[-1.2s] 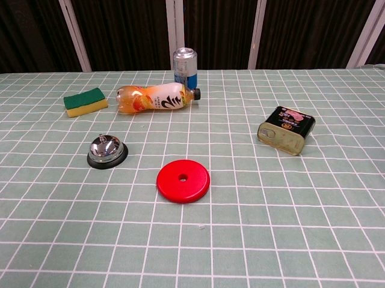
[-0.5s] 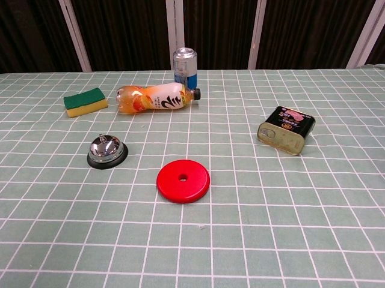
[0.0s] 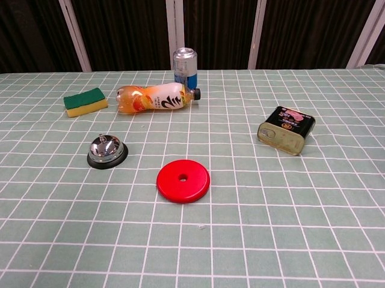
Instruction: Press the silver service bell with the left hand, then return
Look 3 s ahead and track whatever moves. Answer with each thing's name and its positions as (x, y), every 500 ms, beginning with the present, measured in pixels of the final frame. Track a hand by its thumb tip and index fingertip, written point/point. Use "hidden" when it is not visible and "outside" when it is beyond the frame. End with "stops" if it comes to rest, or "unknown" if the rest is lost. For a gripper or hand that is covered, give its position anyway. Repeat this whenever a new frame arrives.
left robot hand: outside (29, 140)/(70, 97) (65, 159)/(101, 120) (74, 169)/(109, 131) (66, 157)/(99, 111) (50, 149)/(82, 86) outside

